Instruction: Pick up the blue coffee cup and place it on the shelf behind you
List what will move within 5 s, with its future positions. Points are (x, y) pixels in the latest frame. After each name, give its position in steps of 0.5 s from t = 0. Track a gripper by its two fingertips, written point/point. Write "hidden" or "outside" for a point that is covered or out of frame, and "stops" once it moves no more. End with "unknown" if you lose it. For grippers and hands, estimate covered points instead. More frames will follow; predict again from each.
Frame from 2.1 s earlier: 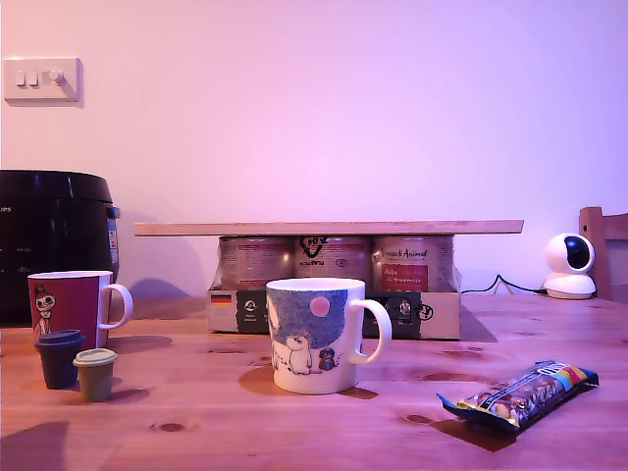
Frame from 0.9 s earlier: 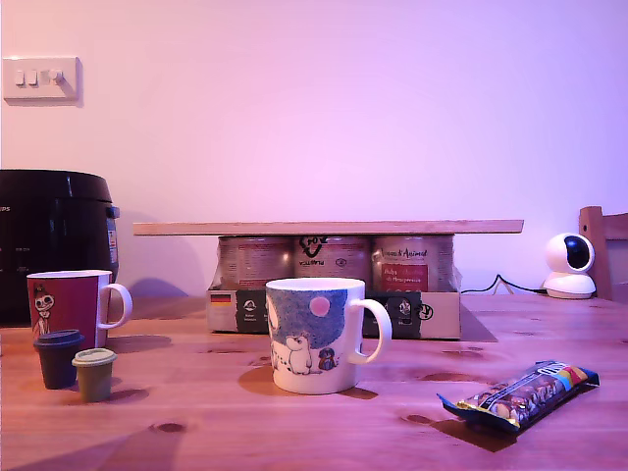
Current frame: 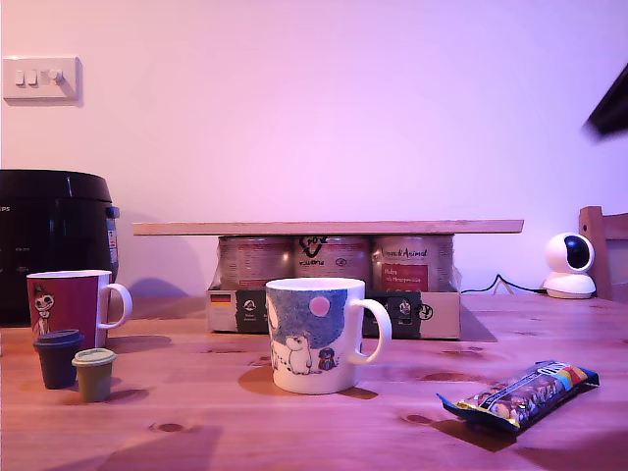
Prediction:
blue and white cartoon mug: (321, 335) (321, 335) (321, 335) (321, 335) (321, 335) (321, 335) (318, 326) (315, 316) (314, 312) (310, 298) (295, 252)
black robot gripper: (585, 128)/(597, 138) (487, 188)/(510, 201) (411, 257)/(451, 262) (369, 296)/(404, 290) (357, 327)/(387, 317) (355, 326)/(374, 317) (350, 309)/(365, 302) (344, 289)/(359, 284) (337, 278)/(352, 274) (328, 258)/(342, 255) (311, 210)/(325, 207)

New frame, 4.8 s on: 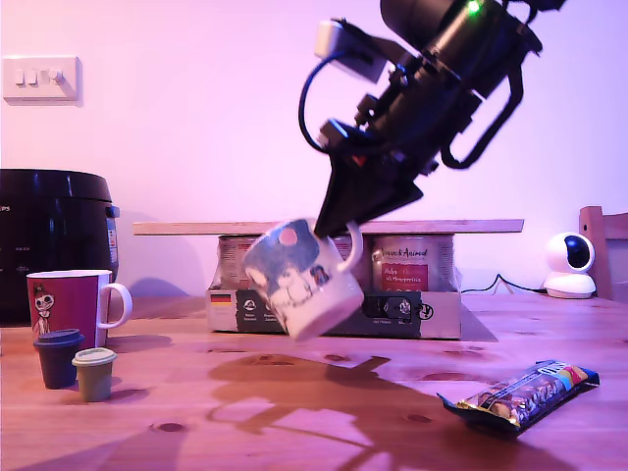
blue and white cartoon mug: (304, 278) (282, 213) (333, 155) (364, 151) (380, 171) (392, 185) (398, 190) stops
black robot gripper: (319, 236)/(334, 234) (298, 171)/(312, 168) (346, 122)/(358, 119) (372, 122)/(384, 119) (387, 152)/(400, 148) (405, 179)/(417, 176) (412, 192)/(425, 189) (410, 189)/(423, 186) (407, 181)/(420, 178) (407, 186)/(423, 183) (404, 191)/(427, 190)

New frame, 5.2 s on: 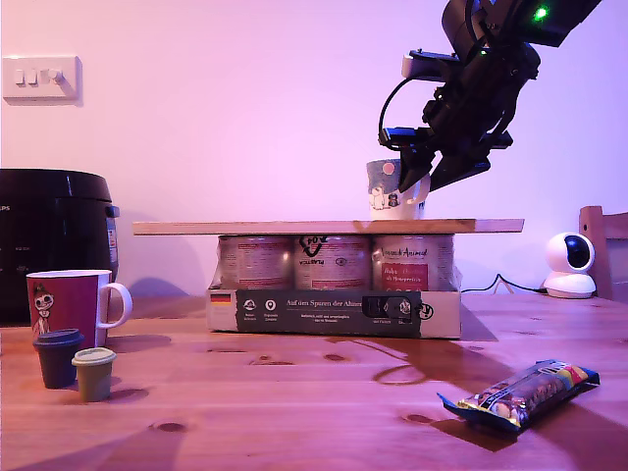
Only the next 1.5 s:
black robot gripper: (401, 191)/(429, 190) (418, 158)/(439, 158) (435, 125)/(448, 126) (452, 91)/(458, 93)

